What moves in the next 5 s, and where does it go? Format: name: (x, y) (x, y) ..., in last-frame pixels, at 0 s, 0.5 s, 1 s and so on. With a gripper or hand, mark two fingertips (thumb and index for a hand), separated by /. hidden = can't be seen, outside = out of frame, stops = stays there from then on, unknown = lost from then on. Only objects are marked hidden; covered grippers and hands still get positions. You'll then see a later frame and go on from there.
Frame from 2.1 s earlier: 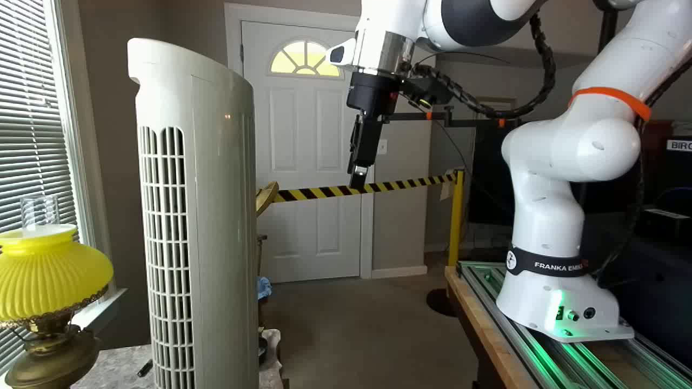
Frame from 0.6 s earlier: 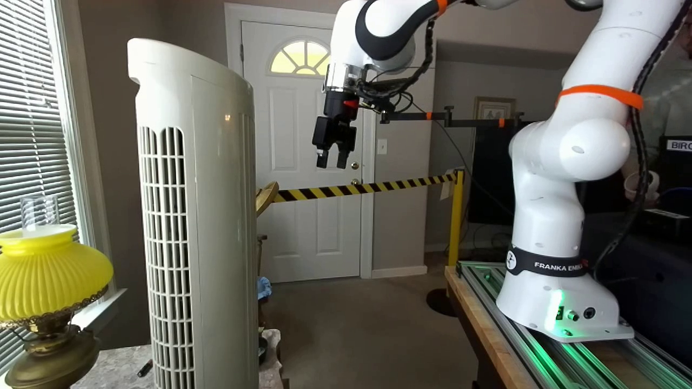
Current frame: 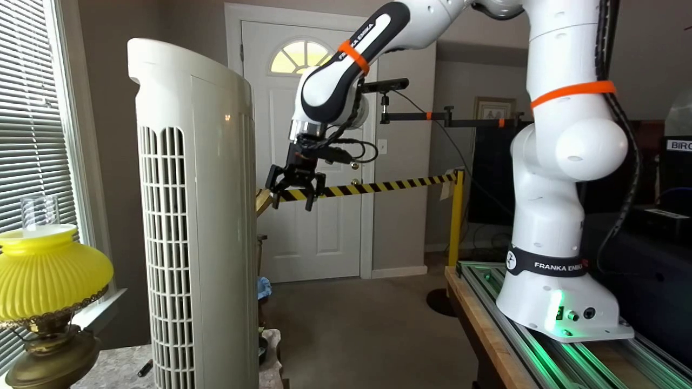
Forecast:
gripper: (307, 210)/(277, 209) (291, 243)/(260, 240) (290, 245)/(259, 242) (290, 245)/(259, 242) (273, 257)/(243, 252) (264, 276)/(234, 272) (270, 295)/(241, 293) (267, 311)/(238, 308) (271, 320)/(243, 318) stops

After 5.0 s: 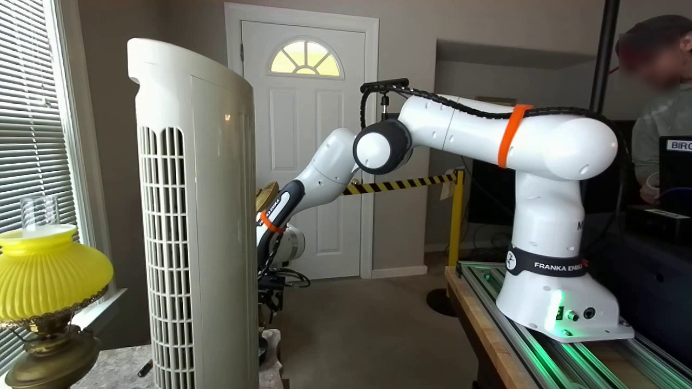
dark cup: (255, 351) (255, 351) (255, 351) (255, 351) (255, 351) (256, 351) (257, 351) (257, 351) (257, 351) (256, 345) (252, 337)
human hand: (650, 189)/(644, 199) (651, 191)/(645, 202) (651, 192)/(645, 203) (651, 192)/(645, 203) (651, 192)/(645, 203) (650, 192)/(645, 203) (650, 191)/(645, 203) (650, 190)/(645, 202) (648, 186)/(646, 199) (645, 176)/(648, 189) (649, 168)/(653, 180)
gripper: (270, 322)/(242, 320) (271, 328)/(242, 327) (275, 332)/(247, 331) (274, 334)/(250, 333) (273, 335)/(252, 334) (270, 336)/(255, 336) (266, 334)/(255, 334) (263, 335)/(256, 334) (263, 335)/(256, 334) (262, 331)/(255, 330) (257, 321)/(250, 321)

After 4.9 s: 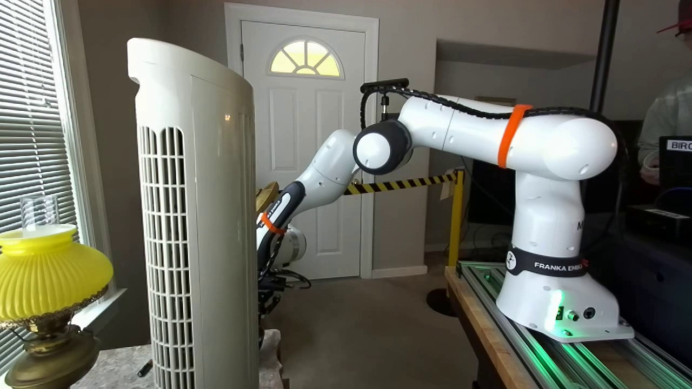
human hand: (648, 169)/(652, 180) (653, 168)/(656, 180) (658, 167)/(661, 179) (662, 166)/(664, 178) outside outside outside outside (639, 163)/(644, 178) (635, 168)/(645, 185) (635, 168)/(645, 185)
gripper: (258, 324)/(251, 324) (253, 315)/(245, 315) (243, 313)/(236, 312) (243, 313)/(236, 312) (239, 311)/(232, 311) (228, 314)/(221, 313) (221, 320)/(214, 318) (219, 322)/(212, 319) (219, 325)/(212, 322) (217, 324)/(210, 321) (212, 329)/(205, 326)

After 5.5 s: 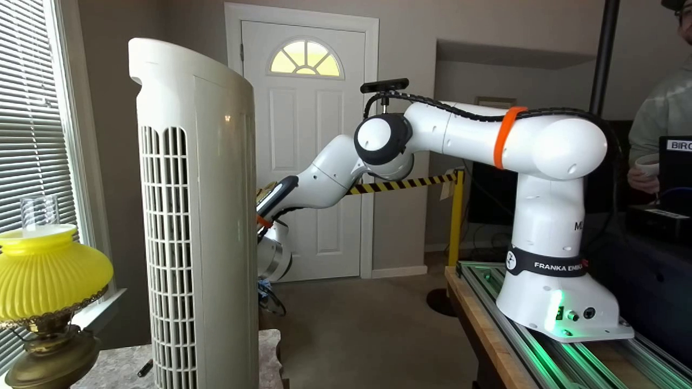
human hand: (636, 169)/(645, 186) (631, 167)/(640, 184) (626, 165)/(635, 181) (622, 166)/(631, 181) (621, 173)/(632, 189) (621, 181)/(633, 196) (622, 177)/(638, 192) (620, 174)/(637, 189) (624, 178)/(641, 194) (627, 181)/(644, 197) (625, 184)/(641, 199)
gripper: (208, 328)/(201, 324) (204, 327)/(198, 323) (208, 324)/(202, 320) (210, 325)/(204, 321) (210, 325)/(203, 321) (197, 326)/(191, 322) (193, 317)/(187, 314) (197, 313)/(191, 309) (208, 312)/(202, 308) (209, 322)/(203, 318) (209, 333)/(203, 329)

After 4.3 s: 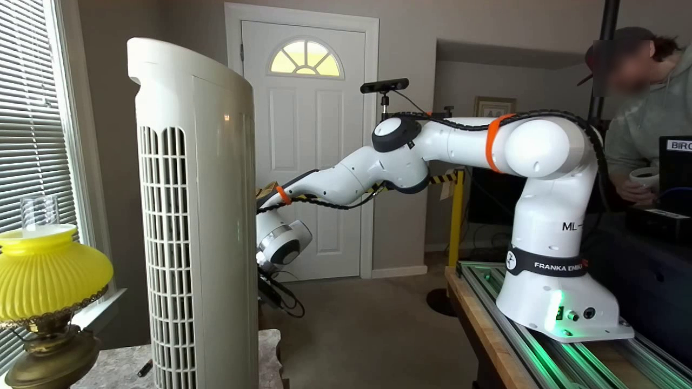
human hand: (627, 180)/(644, 197) (626, 183)/(642, 199) (624, 185)/(640, 201) (621, 186)/(635, 201) (612, 181)/(618, 197) (604, 176)/(602, 193) (604, 176)/(603, 193) (604, 175)/(603, 192) (603, 175)/(603, 192) stops
gripper: (208, 318)/(202, 314) (210, 329)/(204, 325) (205, 337)/(199, 333) (203, 335)/(198, 330) (203, 339)/(197, 335) (199, 331)/(194, 327) (194, 327)/(190, 323) stops

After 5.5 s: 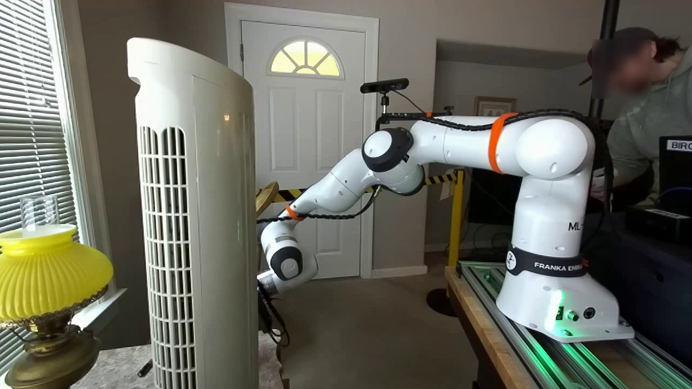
human hand: (597, 176)/(597, 192) (598, 175)/(598, 191) (618, 177)/(619, 192) (649, 183)/(651, 196) (655, 187)/(656, 199) stops

